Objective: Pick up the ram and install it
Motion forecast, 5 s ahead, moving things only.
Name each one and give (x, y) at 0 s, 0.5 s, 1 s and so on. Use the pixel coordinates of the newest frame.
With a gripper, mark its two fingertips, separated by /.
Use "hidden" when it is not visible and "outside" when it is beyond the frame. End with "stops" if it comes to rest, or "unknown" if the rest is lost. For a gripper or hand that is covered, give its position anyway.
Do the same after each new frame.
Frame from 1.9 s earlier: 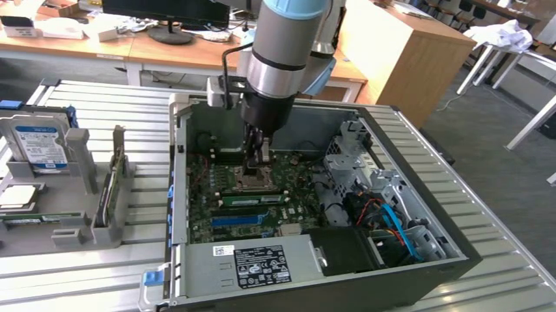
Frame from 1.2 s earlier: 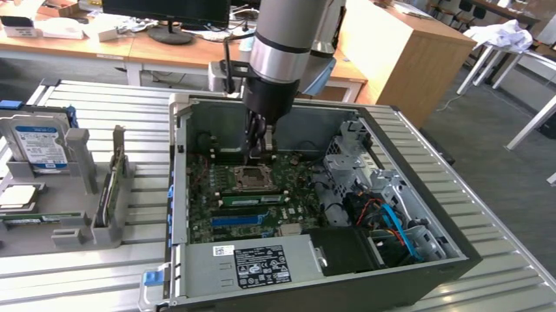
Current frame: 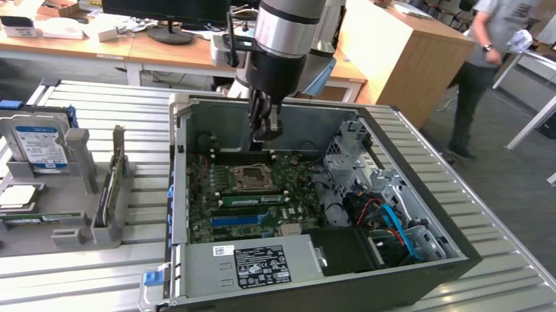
gripper: (254, 149)/(254, 149) (254, 148)/(254, 149) (256, 148)/(256, 148) (262, 148)/(262, 149) (269, 148)/(269, 149) (276, 148)/(276, 149) stops

